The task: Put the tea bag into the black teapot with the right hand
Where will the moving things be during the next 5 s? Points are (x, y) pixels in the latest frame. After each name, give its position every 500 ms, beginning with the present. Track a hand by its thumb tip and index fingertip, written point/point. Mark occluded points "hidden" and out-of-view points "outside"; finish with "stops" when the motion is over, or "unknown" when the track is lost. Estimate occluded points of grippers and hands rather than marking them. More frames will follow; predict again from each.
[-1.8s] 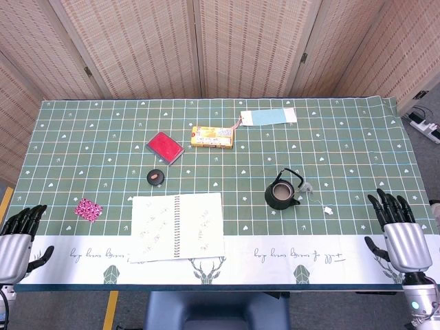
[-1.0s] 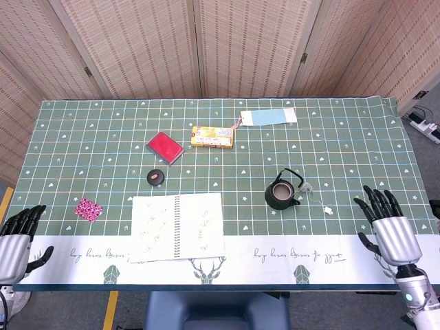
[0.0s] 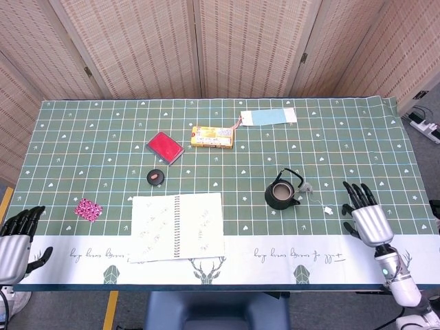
tea bag with string and tag: (307, 188) (307, 188) (307, 188) (307, 188) (307, 188) (307, 188) (307, 188) (307, 188) (305, 198) (283, 197) (287, 195)
left robot hand: (51, 247)/(44, 206) (52, 247)/(45, 206) (52, 248)/(45, 207) (52, 248)/(45, 207) (50, 247)/(44, 206) (49, 246)/(43, 205) (49, 245)/(43, 205) (49, 245)/(41, 204) (46, 244)/(37, 203) stops
right robot hand: (344, 223)/(344, 213) (344, 218)/(342, 208) (333, 218)/(332, 209) (331, 216)/(330, 208) (329, 215)/(328, 208) (328, 213)/(327, 208) (327, 211)/(327, 207) (323, 204)/(322, 200) (311, 193)/(311, 189) (300, 179)/(299, 175) (294, 171)/(294, 167)

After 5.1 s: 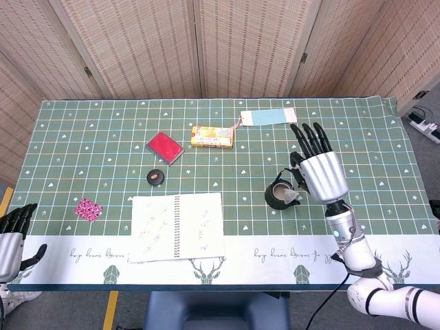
tea bag with string and tag: (291, 196) (281, 168) (277, 178) (289, 190) (287, 189) (280, 188) (282, 191) stops
right robot hand: (294, 171)/(293, 166) (294, 168)/(294, 164) (295, 170)/(294, 166) (298, 171)/(297, 167) (292, 172)/(291, 168) (281, 173)/(280, 168) (293, 190)/(291, 184) (289, 210)/(287, 203) (280, 219)/(280, 212) (278, 218)/(275, 212) (305, 212)/(294, 193)

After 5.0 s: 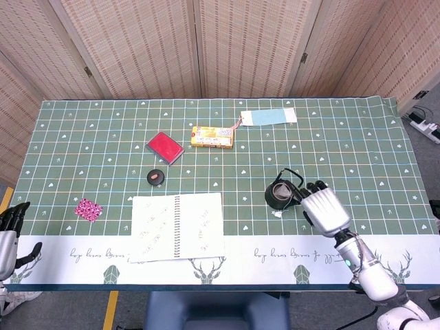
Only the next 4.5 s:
left robot hand: (40, 243)/(30, 202) (38, 242)/(27, 201) (36, 241)/(24, 200) (36, 241)/(24, 200) (34, 241)/(21, 200) (34, 241)/(21, 199) (33, 240)/(20, 199) (36, 240)/(23, 199) (42, 243)/(31, 202) (45, 244)/(36, 203)
right robot hand: (305, 212)/(294, 193) (307, 214)/(297, 192) (296, 211)/(288, 190) (298, 215)/(290, 188) (293, 215)/(283, 189) (291, 218)/(283, 191) (291, 218)/(283, 191) (300, 216)/(286, 180) (342, 230)/(335, 193) (368, 238)/(365, 201)

